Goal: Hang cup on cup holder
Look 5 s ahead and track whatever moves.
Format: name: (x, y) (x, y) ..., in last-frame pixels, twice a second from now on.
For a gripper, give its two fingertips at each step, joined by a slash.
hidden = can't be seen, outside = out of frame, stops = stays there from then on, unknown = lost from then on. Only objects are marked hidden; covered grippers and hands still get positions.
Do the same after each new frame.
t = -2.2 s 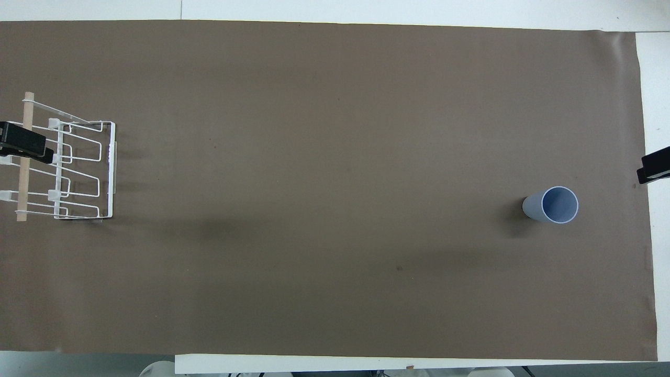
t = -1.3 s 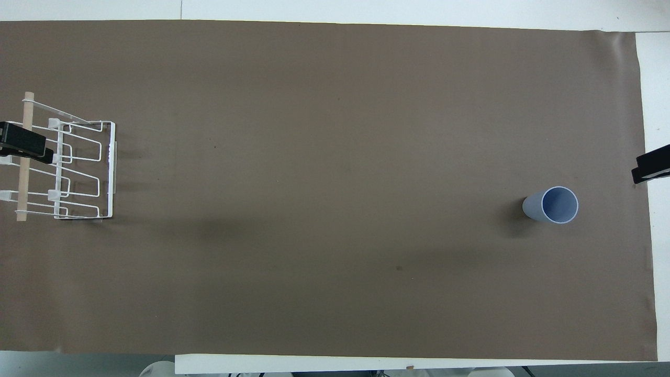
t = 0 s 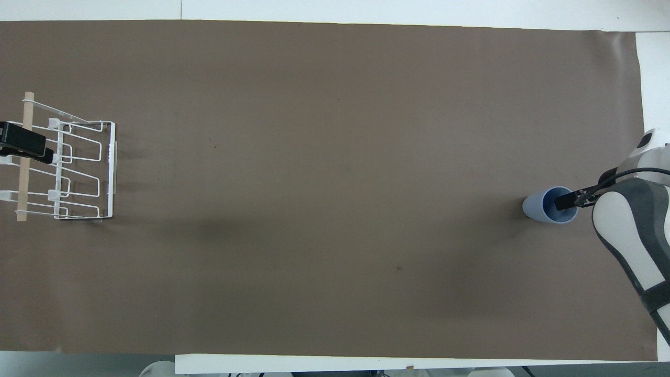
blue plastic cup: (552, 205) (552, 206) (548, 208) (512, 192) (435, 187) (367, 192) (346, 200) (333, 204) stops
robot's left gripper: (45, 156)/outside (45, 156)/outside (45, 156)/outside (45, 156)/outside (114, 154)/(59, 167) (184, 150)/(148, 195) (263, 163)/(244, 220) (319, 167)/(310, 220) (325, 171)/(318, 221) (339, 183)/(334, 228) (340, 185)/(335, 226)
robot's right gripper: (592, 201)/(554, 209) (581, 208)/(557, 214) (565, 210)/(563, 211) (539, 196)/(537, 196) (435, 186)/(433, 186) (388, 197)/(386, 196) (368, 202)/(367, 202) (351, 211)/(349, 210) stops

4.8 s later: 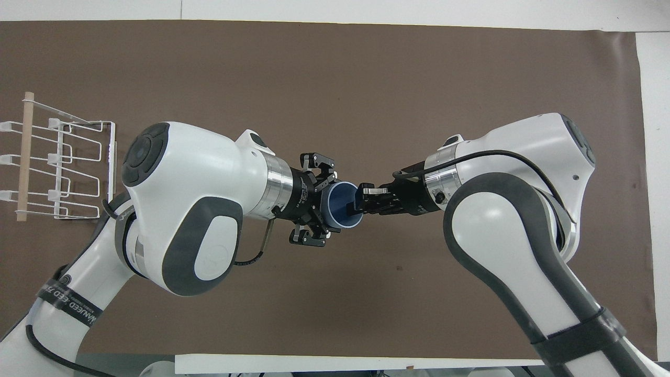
blue plastic cup: (333, 205) (336, 207) (326, 205) (227, 188) hidden (81, 121) (45, 99) (32, 104) (43, 116) (69, 128) hidden
robot's left gripper: (340, 185)/(335, 226) (341, 187)/(337, 228) (337, 187)/(332, 228) (231, 168)/(215, 204) (143, 150)/(115, 179) (87, 109)/(62, 140) (48, 86)/(30, 121) (34, 92)/(19, 126) (45, 103)/(31, 137) (54, 84)/(37, 124) (48, 86)/(29, 128)
robot's right gripper: (353, 211)/(351, 210) (356, 211)/(346, 209) (421, 185)/(387, 179) (530, 172)/(487, 170) (640, 178)/(581, 178) (660, 176)/(599, 174) stops

